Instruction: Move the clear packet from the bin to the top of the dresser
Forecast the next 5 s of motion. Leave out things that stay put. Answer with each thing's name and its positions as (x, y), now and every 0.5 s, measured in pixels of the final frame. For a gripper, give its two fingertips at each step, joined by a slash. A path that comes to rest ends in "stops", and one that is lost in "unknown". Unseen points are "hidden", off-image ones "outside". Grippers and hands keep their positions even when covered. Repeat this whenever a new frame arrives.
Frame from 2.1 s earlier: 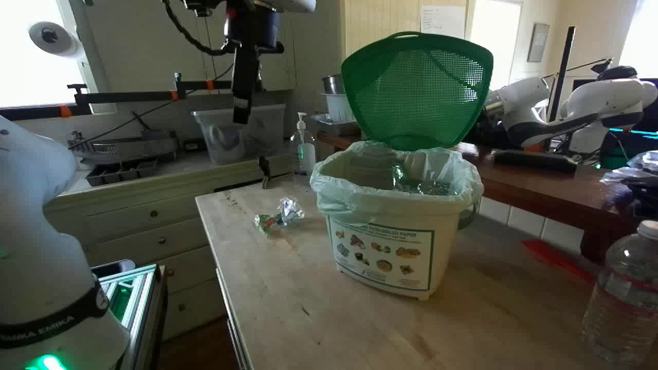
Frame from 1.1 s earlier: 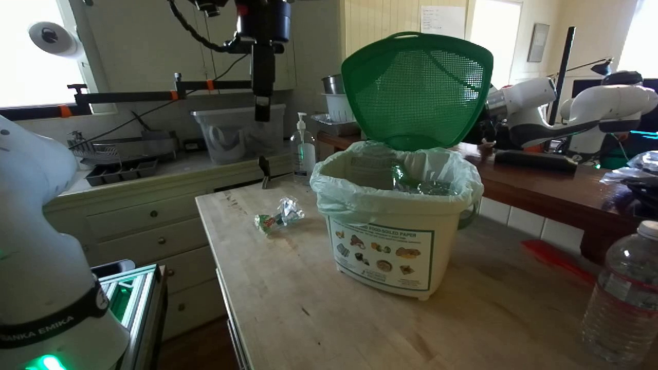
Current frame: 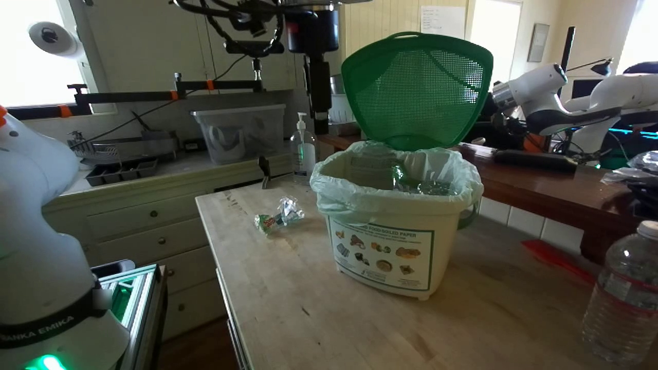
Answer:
clear and green lentil packet: (414, 213) (414, 213) (414, 213) (414, 213) (414, 213) (414, 213) (414, 212) (413, 209) (405, 192) (393, 165) (385, 132)
gripper: (322, 134)/(316, 120) (349, 141)/(344, 124) (384, 159)/(375, 139) (400, 178)/(390, 156) (410, 188)/(399, 163) (411, 197)/(404, 180) (411, 195)/(408, 190) (411, 190)/(409, 188) (402, 170)/(401, 168) (387, 139)/(385, 137) (378, 104)/(376, 103)

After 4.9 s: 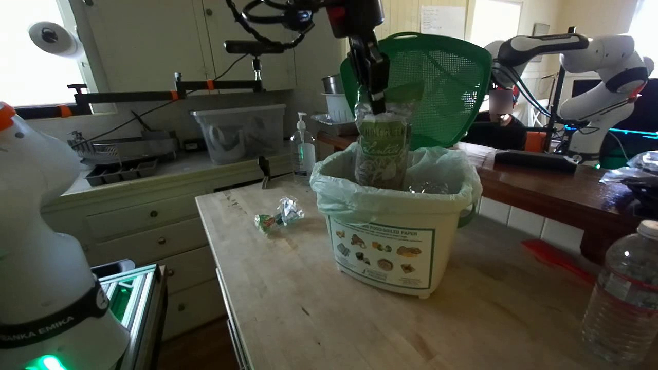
clear and green lentil packet: (385, 142) (385, 105) (386, 64) (391, 67) (407, 147) (425, 224) (454, 269) (443, 297) (438, 301) (433, 304) (428, 306)
gripper: (380, 113)/(378, 112) (377, 77)/(375, 76) (376, 27)/(374, 27) (377, 23)/(376, 21) (388, 94)/(389, 90) (407, 191)/(409, 185) (441, 235)/(442, 229) (434, 262)/(435, 256) (433, 280)/(437, 258) (437, 273)/(445, 225) (445, 229)/(449, 183)

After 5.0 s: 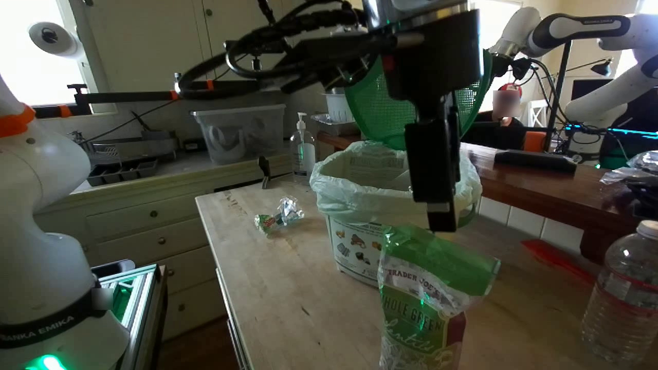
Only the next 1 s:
gripper: (445, 229)/(449, 183) (381, 176)/(384, 142) (343, 152)/(341, 128)

